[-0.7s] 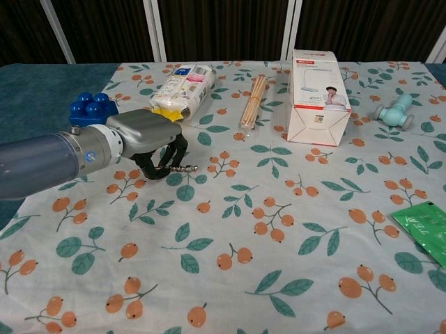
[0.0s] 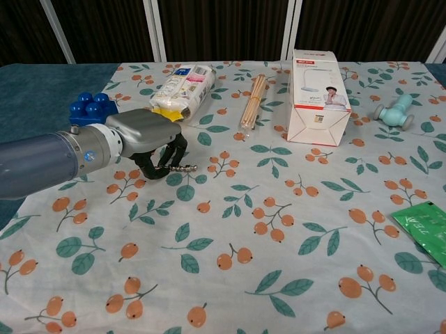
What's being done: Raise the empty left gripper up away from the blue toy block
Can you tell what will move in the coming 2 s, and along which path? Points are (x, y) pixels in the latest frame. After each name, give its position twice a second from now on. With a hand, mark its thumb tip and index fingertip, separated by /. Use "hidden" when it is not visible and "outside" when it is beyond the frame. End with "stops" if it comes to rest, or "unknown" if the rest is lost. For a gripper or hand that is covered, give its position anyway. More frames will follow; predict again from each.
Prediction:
small beaded metal rod: (176, 168) (179, 162) (191, 130) (215, 78) (233, 50)
five-fingered robot hand: (167, 171)/(174, 166) (170, 165)/(176, 160) (180, 134)/(187, 129) (201, 84)/(209, 77) (217, 56)/(224, 49)

